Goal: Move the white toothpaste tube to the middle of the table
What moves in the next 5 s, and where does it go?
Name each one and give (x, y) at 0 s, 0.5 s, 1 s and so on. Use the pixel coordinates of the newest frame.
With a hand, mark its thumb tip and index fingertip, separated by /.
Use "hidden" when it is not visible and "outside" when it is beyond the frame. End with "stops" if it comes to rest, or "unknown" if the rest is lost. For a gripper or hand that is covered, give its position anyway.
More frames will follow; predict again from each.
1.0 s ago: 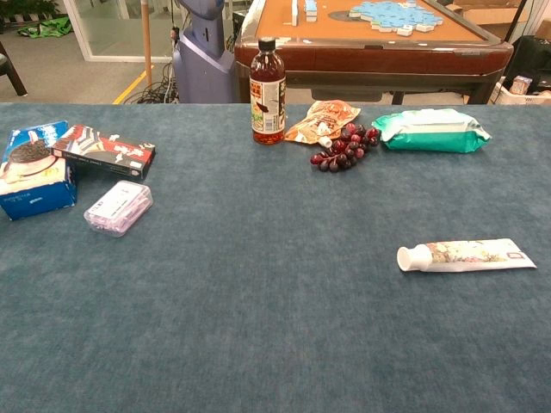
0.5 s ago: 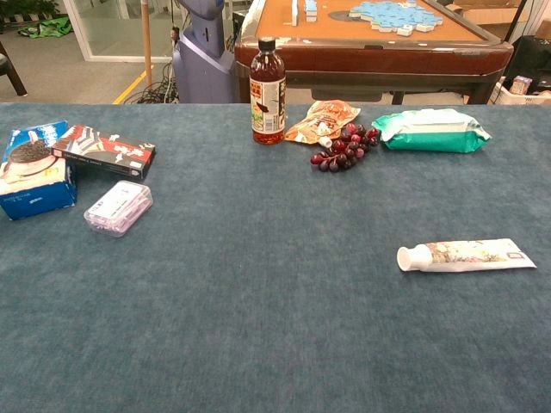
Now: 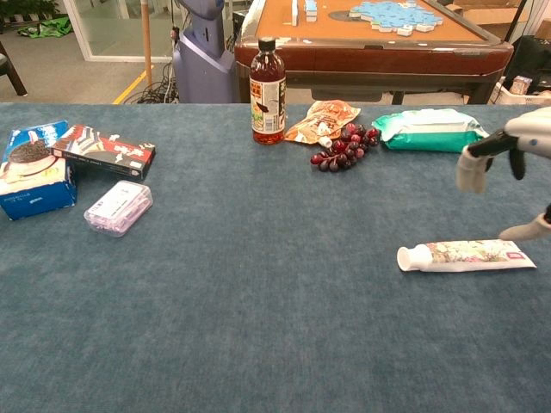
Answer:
white floral toothpaste tube: (466, 256) (466, 256) (466, 256) (466, 255) (469, 254) (437, 228) (375, 196) (311, 178) (294, 175) (296, 167) (299, 163)
left robot hand: outside outside outside outside outside outside (36, 191)/(91, 151) (118, 209)/(189, 166) (149, 224)/(223, 185) (151, 235)/(222, 199) (153, 238)/(224, 204)
right robot hand: (501, 236)/(464, 188) (460, 262)/(428, 224) (448, 268)/(420, 234) (446, 265)/(425, 240) (444, 261)/(428, 239) (412, 239)/(394, 218) (352, 210)/(331, 192) (285, 195)/(264, 177) (267, 192)/(246, 173) (263, 190)/(244, 172) (262, 191)/(245, 174)

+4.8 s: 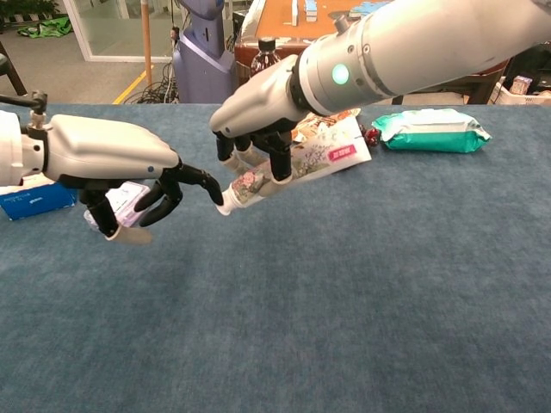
white floral toothpaste tube: (297, 166) (301, 159) (306, 155) (307, 155) (304, 151) (335, 149) (332, 194) (316, 215) (298, 226) stops
left robot hand: (150, 237)/(221, 204) (158, 239)/(228, 205) (163, 241)/(235, 205) (162, 246)/(226, 218) (163, 246)/(217, 225) (134, 231)/(202, 197) (84, 205)/(151, 163) (55, 195)/(119, 150) (43, 188)/(106, 140) (8, 158)/(46, 108) outside
right robot hand: (261, 192)/(244, 175) (263, 189)/(247, 172) (266, 186)/(251, 169) (266, 184)/(252, 167) (256, 179)/(242, 161) (288, 171)/(274, 151) (311, 198)/(299, 173) (301, 212)/(289, 188) (304, 219)/(251, 166) (401, 149)/(360, 79) outside

